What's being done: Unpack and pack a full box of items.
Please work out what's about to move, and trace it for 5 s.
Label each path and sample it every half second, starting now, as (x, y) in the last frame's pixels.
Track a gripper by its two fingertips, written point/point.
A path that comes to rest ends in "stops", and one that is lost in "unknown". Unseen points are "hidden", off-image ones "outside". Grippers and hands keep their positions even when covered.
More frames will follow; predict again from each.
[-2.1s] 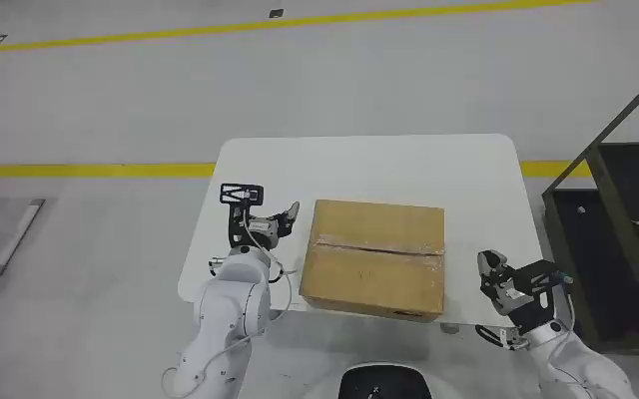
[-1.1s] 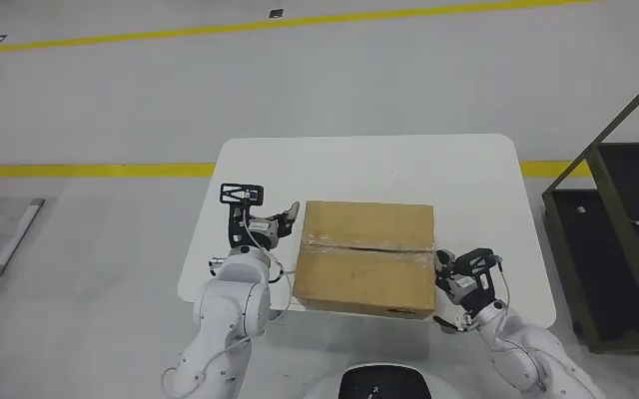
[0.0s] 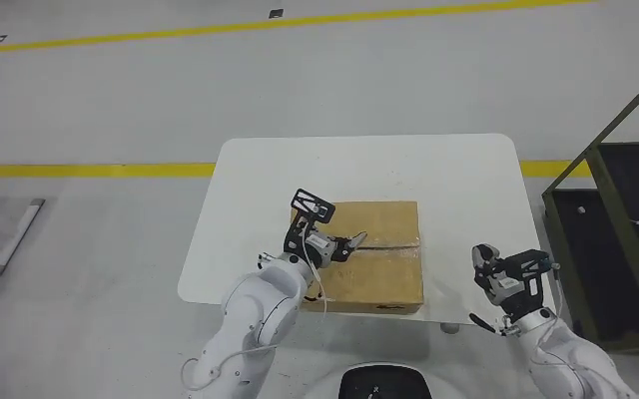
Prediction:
clear packing tape strip: (354, 246) (354, 246) (354, 246) (354, 246) (354, 246) (353, 246) (351, 246) (349, 246) (333, 245) (308, 240) (276, 233)
robot's left gripper: (311, 208)/(368, 239) (313, 209)/(370, 240) (383, 226)/(434, 277) (385, 228)/(434, 282) (387, 230)/(428, 273) (387, 236)/(417, 265) (395, 242)/(405, 251) (399, 233)/(399, 234) (373, 222)/(373, 223) (313, 207)/(313, 207) (249, 199)/(249, 199)
robot's right gripper: (471, 247)/(471, 247) (482, 255)/(483, 255) (483, 256)/(484, 256) (483, 257)/(483, 257) (483, 259)/(483, 259) (486, 259)/(487, 259) (486, 256)/(486, 256) (477, 251)/(477, 251) (440, 245)/(440, 245) (413, 243)/(413, 243) (412, 239)/(412, 238)

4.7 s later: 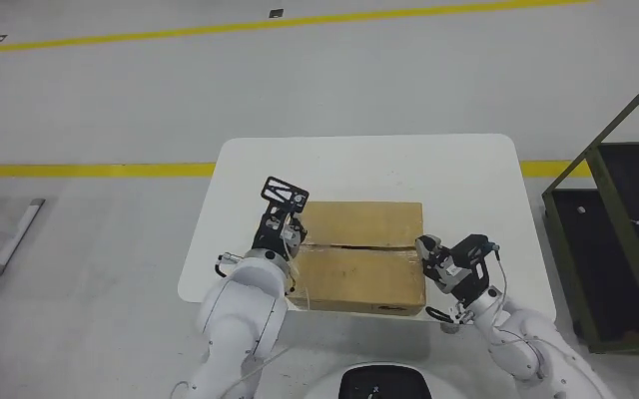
clear packing tape strip: (295, 239) (264, 228) (256, 237) (251, 242) (273, 247) (282, 249) stops
robot's left gripper: (293, 206)/(294, 207) (222, 195)/(223, 195) (206, 205)/(207, 205) (170, 211)/(205, 214) (180, 202)/(250, 216) (358, 213)/(406, 266) (360, 209)/(393, 262) (346, 205)/(372, 258) (347, 196)/(370, 242) (359, 202)/(364, 212) (349, 146)/(371, 197)
robot's right gripper: (413, 240)/(413, 239) (411, 239)/(411, 238) (412, 237)/(412, 237) (413, 237)/(413, 237) (419, 231)/(420, 231) (469, 223)/(470, 223) (491, 235)/(492, 235) (480, 240)/(480, 240) (474, 241)/(474, 241) (470, 239)/(470, 239) (465, 241)/(465, 241)

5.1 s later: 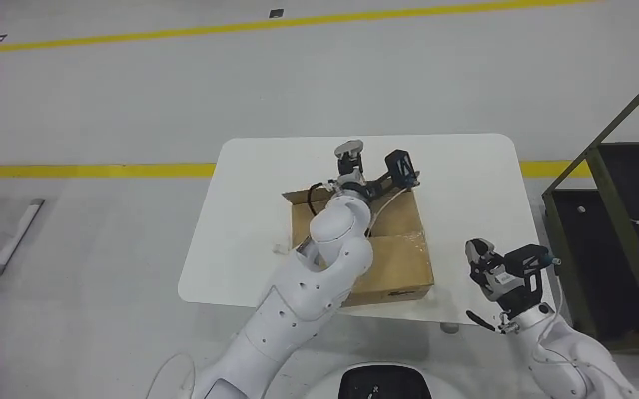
robot's left gripper: (348, 139)/(370, 191) (335, 129)/(360, 176) (341, 122)/(363, 171) (347, 126)/(368, 174) (324, 132)/(360, 177) (292, 160)/(340, 202) (269, 187)/(326, 219) (270, 188)/(326, 220) (265, 202)/(325, 232) (241, 215)/(304, 239) (241, 215)/(304, 239)
robot's right gripper: (464, 242)/(465, 242) (464, 243)/(464, 242) (458, 246)/(458, 246) (449, 254)/(449, 254) (438, 263)/(438, 262) (430, 276)/(430, 275) (412, 296)/(412, 296) (448, 262)/(448, 262) (450, 261)/(450, 261) (421, 249)/(425, 246) (401, 252)/(410, 246)

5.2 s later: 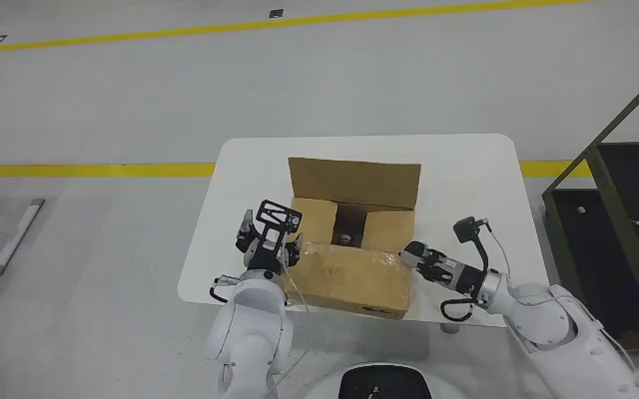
brown cardboard box: (350, 242) (350, 242) (352, 230) (355, 225) (360, 229) (364, 232) (366, 232) (365, 237) (364, 244) stops
robot's left gripper: (241, 215)/(304, 239) (242, 215)/(305, 238) (223, 202)/(293, 220) (217, 205)/(286, 219) (237, 212)/(299, 234) (244, 214)/(303, 242) (254, 217)/(311, 251) (252, 217)/(310, 250) (253, 209)/(312, 242) (253, 209)/(312, 242) (267, 208)/(325, 243)
robot's right gripper: (397, 256)/(404, 250) (388, 284)/(396, 274) (392, 263)/(392, 263) (406, 256)/(407, 255) (407, 272)/(407, 272) (410, 297)/(427, 250) (459, 231)/(452, 217) (399, 260)/(399, 260) (395, 294)/(395, 293) (388, 298)/(388, 297) (457, 233)/(457, 233)

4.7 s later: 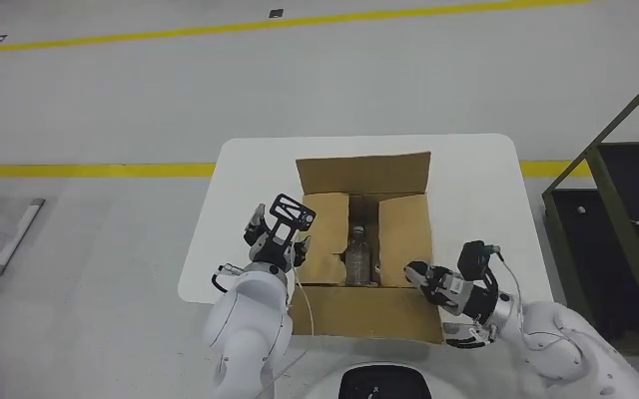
clear packing tape strip: hidden hidden (294, 235) (291, 230) (289, 223) hidden hidden hidden hidden hidden hidden
robot's left gripper: (253, 209)/(312, 242) (293, 205)/(346, 245) (309, 221)/(351, 263) (300, 219)/(339, 258) (313, 232)/(318, 236) (314, 226)/(314, 226) (300, 217)/(318, 223) (243, 195)/(302, 217) (212, 196)/(269, 215) (215, 204)/(269, 224) (221, 209)/(273, 230)
robot's right gripper: (402, 269)/(402, 269) (455, 238)/(455, 238) (448, 238)/(448, 238) (438, 229)/(439, 229) (422, 238)/(422, 237) (447, 222)/(447, 222) (454, 222)/(454, 222) (436, 228)/(437, 228) (419, 243)/(420, 242) (466, 225)/(466, 225) (451, 240)/(452, 240)

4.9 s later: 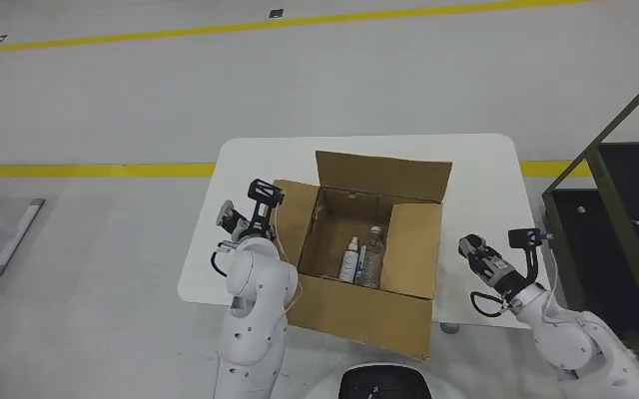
robot's left gripper: (219, 208)/(272, 228) (221, 213)/(276, 233) (212, 215)/(274, 233) (208, 194)/(279, 210) (314, 202)/(377, 232) (327, 207)/(388, 238) (367, 223)/(426, 238) (360, 237)/(409, 236) (364, 248)/(410, 243) (378, 249)/(418, 240) (392, 237)/(430, 230)
robot's right gripper: (458, 239)/(458, 239) (435, 234)/(435, 234) (425, 220)/(425, 220) (441, 215)/(441, 215) (459, 234)/(459, 234) (462, 245)/(462, 245) (460, 247)/(460, 247) (454, 254)/(454, 254) (432, 263)/(433, 263) (426, 264)/(426, 264) (425, 263)/(426, 263)

